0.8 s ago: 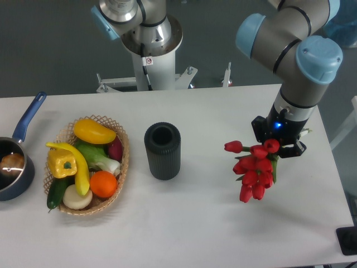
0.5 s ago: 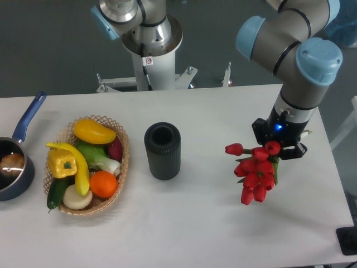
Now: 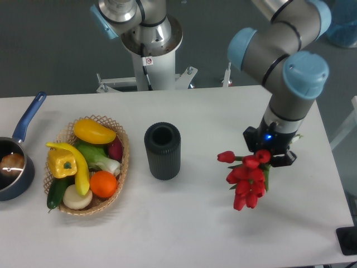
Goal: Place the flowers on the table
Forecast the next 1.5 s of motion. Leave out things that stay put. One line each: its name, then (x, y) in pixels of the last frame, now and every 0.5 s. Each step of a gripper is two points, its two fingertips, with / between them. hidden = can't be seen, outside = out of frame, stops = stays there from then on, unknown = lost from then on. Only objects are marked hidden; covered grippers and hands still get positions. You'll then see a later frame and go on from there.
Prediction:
red tulip bouquet: (250, 175) (240, 180) (230, 185) (222, 188)
robot gripper: (266, 157)/(272, 161) (253, 158)/(268, 168) (241, 159)/(263, 176) (231, 160)/(260, 182)

